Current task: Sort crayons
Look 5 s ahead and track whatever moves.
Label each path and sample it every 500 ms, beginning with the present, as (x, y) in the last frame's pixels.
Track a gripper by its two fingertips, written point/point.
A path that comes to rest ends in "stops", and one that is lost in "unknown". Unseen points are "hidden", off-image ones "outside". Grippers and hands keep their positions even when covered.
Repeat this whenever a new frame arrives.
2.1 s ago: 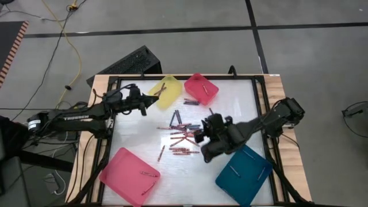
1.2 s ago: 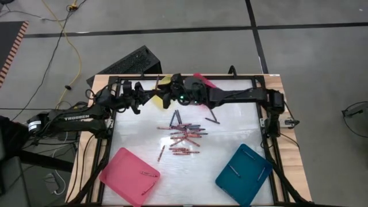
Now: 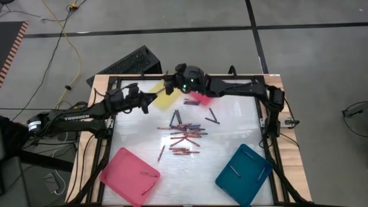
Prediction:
brown crayon: (166, 78) (170, 81) (173, 91) (170, 96) (169, 100) stops
dark blue crayon: (191, 102) (191, 102) (191, 102) (191, 102) (191, 102) hidden hidden hidden hidden (188, 120) (188, 120)
purple crayon: (191, 104) (191, 104) (191, 104) (191, 104) (191, 104) hidden hidden hidden hidden (187, 122) (187, 122)
robot's left gripper: (156, 94)/(157, 95) (153, 99)/(156, 102) (153, 101)/(156, 103) (154, 103)/(156, 105) (153, 104)/(156, 107) stops
robot's right gripper: (163, 77)/(163, 77) (168, 80)/(168, 79) (168, 82)/(171, 80) (182, 93)/(184, 90) (186, 94)/(188, 91) (189, 96)/(189, 96) (188, 98)/(188, 98) (191, 98)/(191, 98) (192, 107)/(192, 107) (188, 98)/(188, 98) (194, 96)/(194, 96)

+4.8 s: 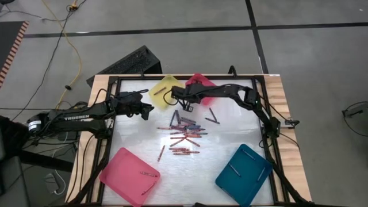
dark brown crayon: (213, 114) (213, 114) (213, 114) hidden hidden hidden hidden hidden hidden (173, 96) (167, 85)
dark brown crayon: (212, 121) (212, 121) (212, 121) hidden hidden hidden (212, 121) (212, 121) (207, 127) stops
robot's right gripper: (193, 95)/(193, 94) (193, 97)/(193, 97) (189, 106)/(189, 106) (187, 112)/(187, 112) (208, 117)/(208, 117) (211, 116)/(217, 112) (211, 118)/(217, 114) (213, 120)/(214, 120) (197, 115)/(198, 115) (173, 98)/(173, 98) (169, 86)/(169, 86)

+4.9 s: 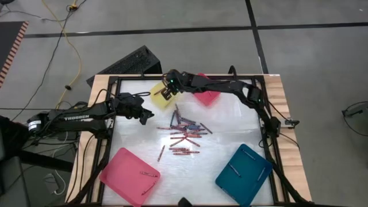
dark brown crayon: (166, 85) (171, 85) (175, 86) stops
robot's right gripper: (168, 86)/(168, 86) (171, 87)/(172, 86) (174, 88)/(176, 86) (198, 106)/(199, 104) (202, 126)/(204, 124) (206, 128)/(208, 126) (207, 129)/(208, 127) (208, 129)/(209, 127) (205, 130)/(207, 128) (206, 131)/(207, 130) (204, 128)/(204, 128)

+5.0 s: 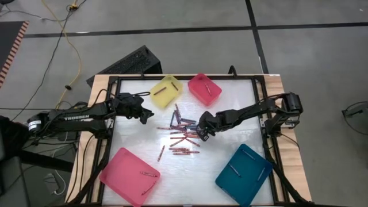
dark brown crayon: hidden (178, 97) (168, 88) (166, 92) (164, 95) (160, 98) stops
robot's right gripper: (204, 128)/(204, 128) (184, 104)/(184, 104) (163, 89)/(163, 89) (167, 87)/(169, 85) (171, 86)/(172, 84) (187, 110)/(188, 108) (191, 131)/(192, 129) (194, 140)/(194, 138) (195, 139)/(195, 137) stops

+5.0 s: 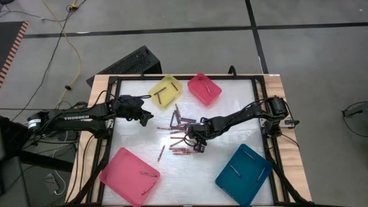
pink crayon: hidden (185, 135) (173, 137) (159, 146) (154, 155) (151, 164) (148, 173) (148, 178) (149, 183) stops
robot's left gripper: (152, 114)/(154, 116) (152, 114)/(154, 116) (152, 116)/(154, 118) (152, 117)/(154, 119) (152, 121)/(153, 123) stops
robot's right gripper: (198, 138)/(198, 138) (191, 138)/(191, 138) (176, 139)/(176, 139) (165, 147)/(165, 147) (145, 169)/(145, 169) (148, 179)/(148, 178) (148, 177)/(148, 175) (146, 171)/(145, 168) (161, 152)/(160, 148) (159, 146)/(158, 144) (160, 148)/(159, 146)

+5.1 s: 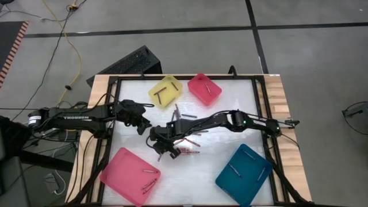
red crayon: (161, 153) (161, 153) (161, 154) (162, 151) (165, 146) (171, 135) (183, 118) (195, 101) (202, 90) hidden (200, 95)
robot's right gripper: (161, 149)/(160, 147) (163, 154)/(161, 152) (165, 154)/(163, 152) (166, 150)/(166, 150) (168, 145)/(168, 145) (171, 127)/(171, 126) (189, 92)/(189, 91) (204, 88)/(204, 88) (204, 90)/(205, 88) (192, 89)/(194, 86) (187, 129)/(188, 124)

